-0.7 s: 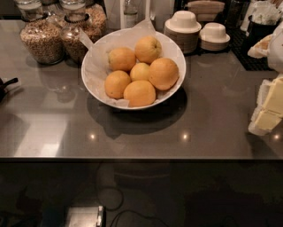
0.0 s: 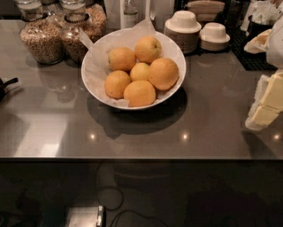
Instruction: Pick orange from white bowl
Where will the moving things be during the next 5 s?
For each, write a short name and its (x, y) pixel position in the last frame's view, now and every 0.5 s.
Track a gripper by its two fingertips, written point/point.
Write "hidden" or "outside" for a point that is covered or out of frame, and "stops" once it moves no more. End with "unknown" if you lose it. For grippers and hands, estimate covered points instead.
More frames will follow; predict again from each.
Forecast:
robot gripper: (252, 127)/(245, 49) (233, 109)/(226, 37) (214, 90)/(207, 25) (200, 83)/(200, 28) (189, 83)/(191, 34) (181, 87)/(183, 38) (175, 90)/(176, 41) (170, 93)/(171, 46) (162, 97)/(164, 52) (160, 94)/(163, 55) (159, 89)/(162, 58)

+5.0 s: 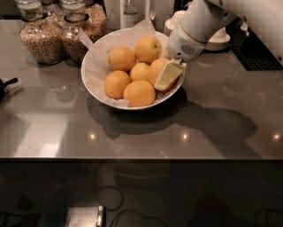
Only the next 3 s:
large orange: (163, 74) (161, 71) (158, 69) (161, 59) (166, 58) (169, 65) (172, 80)
robot gripper: (159, 89)/(162, 58) (157, 87)/(159, 55) (154, 85)/(155, 52) (160, 80)/(155, 40) (169, 81)/(155, 35) (176, 93)/(153, 39) (180, 115)/(152, 51)

